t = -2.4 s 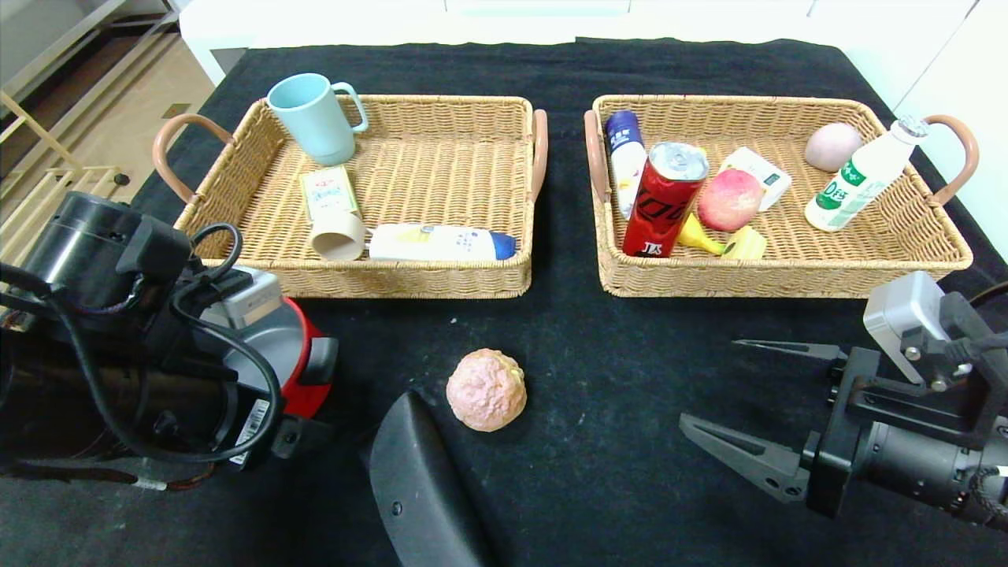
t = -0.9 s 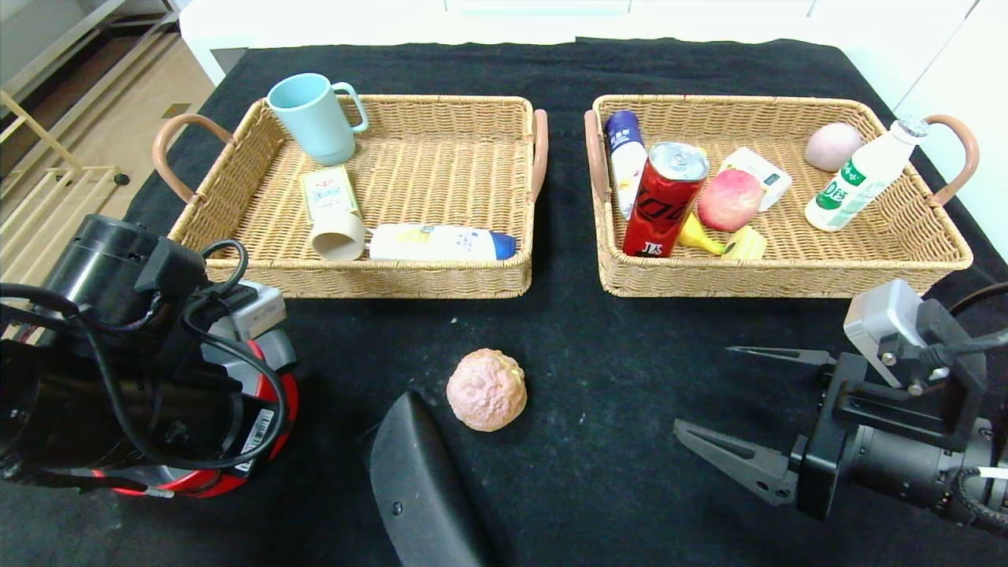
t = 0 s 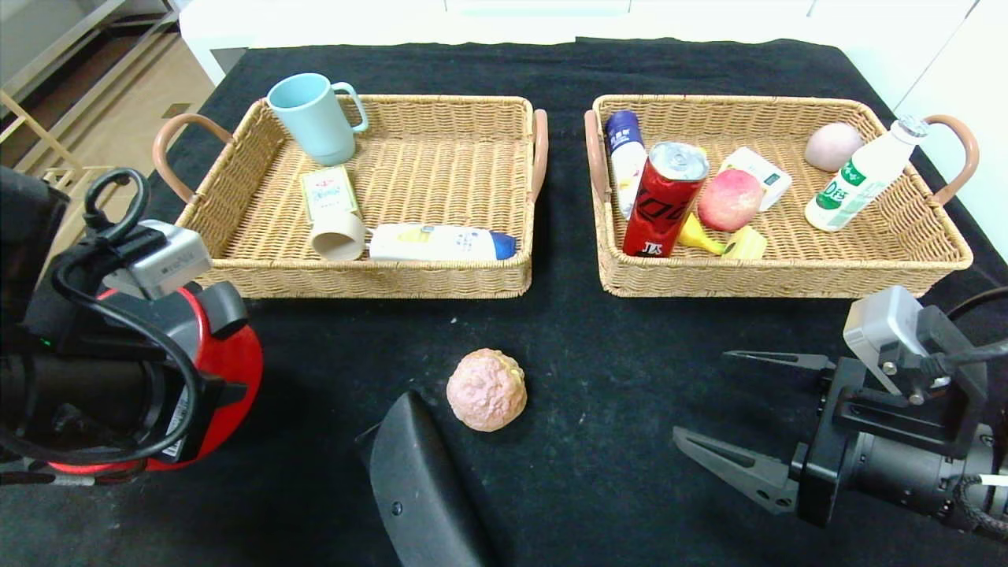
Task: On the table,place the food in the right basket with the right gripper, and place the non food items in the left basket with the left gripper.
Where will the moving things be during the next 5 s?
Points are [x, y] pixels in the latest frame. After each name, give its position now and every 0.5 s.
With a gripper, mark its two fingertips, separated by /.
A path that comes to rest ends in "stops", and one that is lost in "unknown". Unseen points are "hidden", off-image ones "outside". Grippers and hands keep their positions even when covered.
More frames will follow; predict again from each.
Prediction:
red pot: [154, 378] [150, 282] [225, 186] [296, 185] [366, 183] [424, 187] [440, 192] stops
robot's left gripper: [225, 386]/[235, 389] [229, 290]/[239, 293] [304, 210]/[314, 214] [397, 165]/[406, 169] [455, 181]/[462, 186] [454, 183]/[476, 195] [434, 173]/[490, 204] [396, 165]/[478, 189] [343, 257]/[442, 258] [321, 340]/[428, 318] [330, 434]/[443, 409]

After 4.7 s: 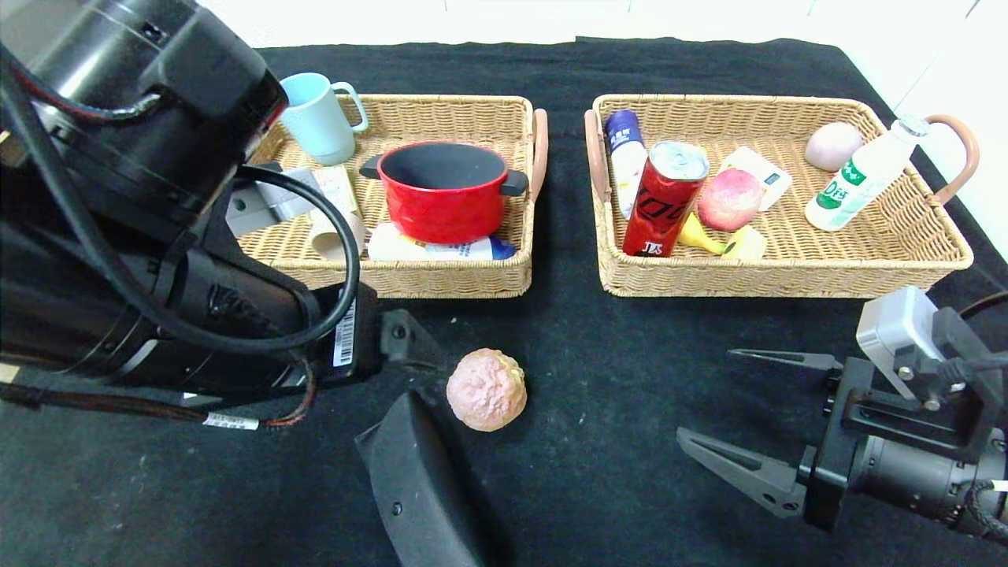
robot's left gripper: [320, 392]/[432, 365] [324, 464]/[438, 436] [340, 483]/[447, 455] [341, 502]/[449, 473] [348, 503]/[455, 474] [357, 503]/[462, 475] [358, 507]/[462, 480] [379, 506]/[444, 489] [389, 505]/[437, 493] [389, 506]/[437, 494] [385, 496]/[433, 483]
robot's right gripper: [688, 434]/[736, 358] [687, 435]/[735, 360] [682, 444]/[730, 366] [680, 448]/[727, 370] [679, 452]/[726, 373] [676, 457]/[723, 376] [675, 459]/[722, 378] [674, 462]/[720, 381] [673, 466]/[718, 384] [672, 467]/[718, 385] [669, 474]/[714, 390]

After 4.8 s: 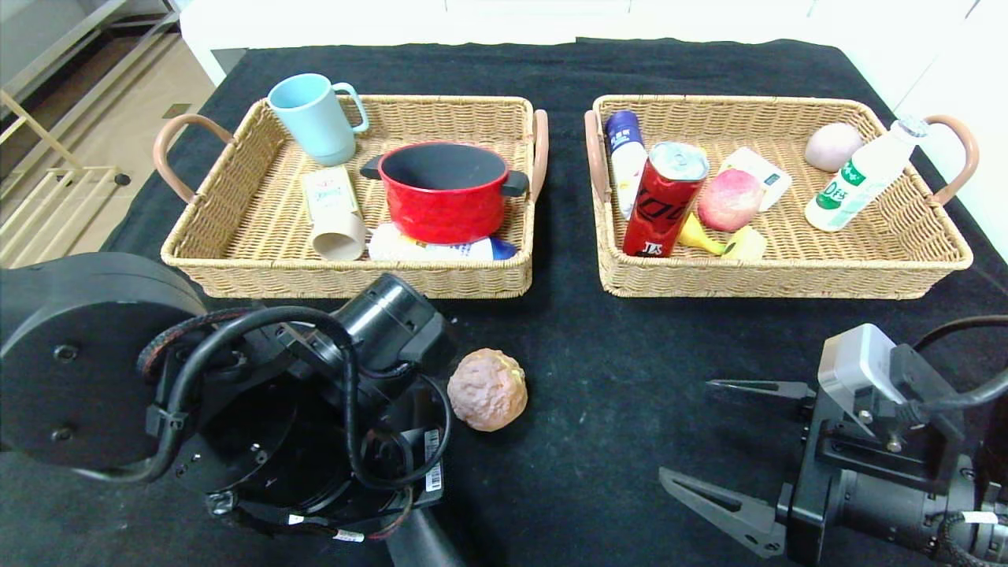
black glasses case: [413, 495] [402, 483] [386, 444] [352, 344] [311, 245] [307, 168] [317, 156] [328, 172] [348, 196] stops
robot's left gripper: [389, 502]/[437, 489] [368, 486]/[418, 472] [353, 450]/[402, 435] [316, 354]/[360, 337] [276, 269]/[316, 250] [277, 168]/[312, 148] [277, 152]/[312, 135] [261, 158]/[300, 141] [252, 174]/[319, 145] [240, 184]/[321, 151] [250, 224]/[341, 193]

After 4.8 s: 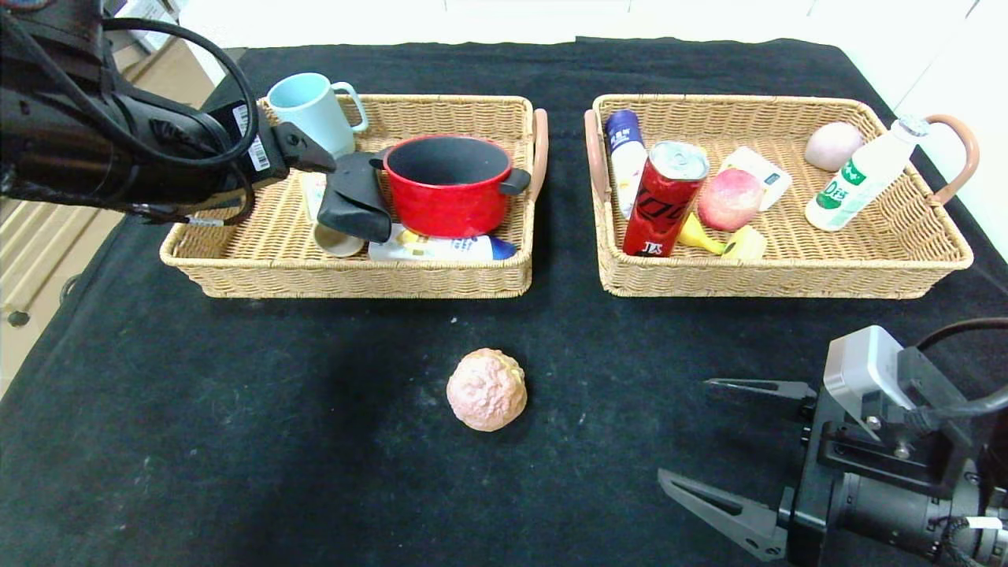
round cream puff: [487, 389] [487, 389] [487, 389] [487, 389] [487, 389] [487, 389] [487, 389] [489, 388] [491, 387] [493, 385] [528, 388]
robot's left gripper: [237, 199]/[324, 166] [285, 283]/[383, 263] [329, 360]/[431, 362] [389, 383]/[493, 401] [422, 389]/[521, 409] [435, 392]/[530, 411] [436, 396]/[529, 413] [457, 395]/[514, 404] [466, 399]/[505, 405] [464, 397]/[501, 404] [477, 405]/[515, 413]
robot's right gripper: [668, 474]/[713, 388] [669, 471]/[714, 385] [670, 467]/[716, 382] [670, 467]/[715, 382] [671, 459]/[718, 374] [672, 458]/[719, 373] [672, 459]/[719, 373] [671, 460]/[718, 375] [670, 462]/[717, 376] [671, 462]/[717, 376] [708, 408]/[759, 329]

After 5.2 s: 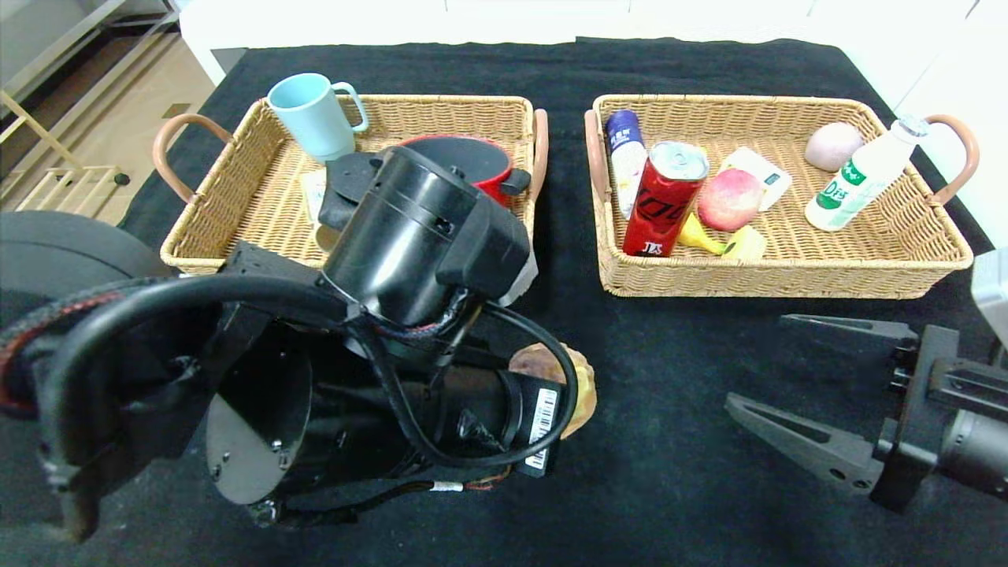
round cream puff: [550, 391] [605, 391] [657, 394] [662, 408] [663, 413] [663, 416] [663, 421] [662, 425] stops
robot's left gripper: [516, 400]/[556, 411] [578, 390]/[617, 403] [625, 396]/[662, 410] [631, 405]/[667, 419] [633, 409]/[668, 423] [632, 411]/[667, 425] [614, 407]/[686, 437] [594, 410]/[681, 449] [570, 410]/[669, 456] [549, 420]/[652, 472] [504, 444]/[607, 503]
robot's right gripper: [740, 400]/[791, 324] [832, 371]/[880, 284] [862, 368]/[907, 279] [864, 361]/[912, 275] [861, 364]/[909, 278] [856, 367]/[904, 281] [848, 371]/[896, 285] [859, 372]/[905, 282] [865, 371]/[910, 280] [863, 375]/[908, 283] [849, 384]/[895, 292]

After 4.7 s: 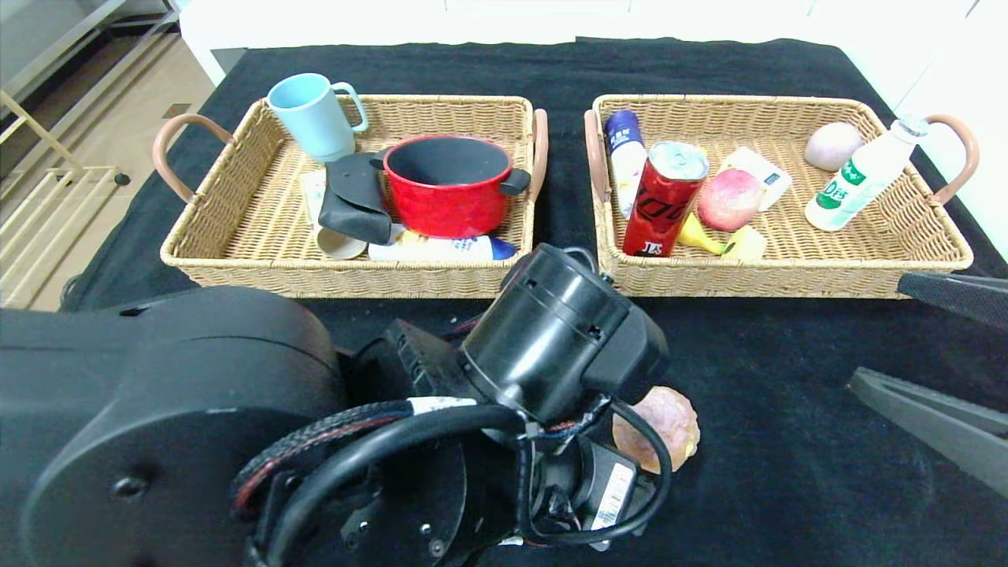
robot's left gripper: [537, 428]/[640, 482] [486, 444]/[588, 504] [436, 427]/[526, 493] [400, 393]/[467, 477] [375, 370]/[438, 446] [364, 364]/[426, 434] [342, 343]/[405, 412] [335, 338]/[400, 410] stops
robot's right gripper: [861, 376]/[906, 284] [841, 389]/[887, 297] [824, 391]/[872, 304] [786, 391]/[841, 315] [764, 399]/[836, 338] [702, 357]/[800, 337] [636, 392]/[741, 377] [616, 410]/[715, 392] [608, 422]/[703, 404] [605, 428]/[697, 411] [627, 428]/[675, 419]

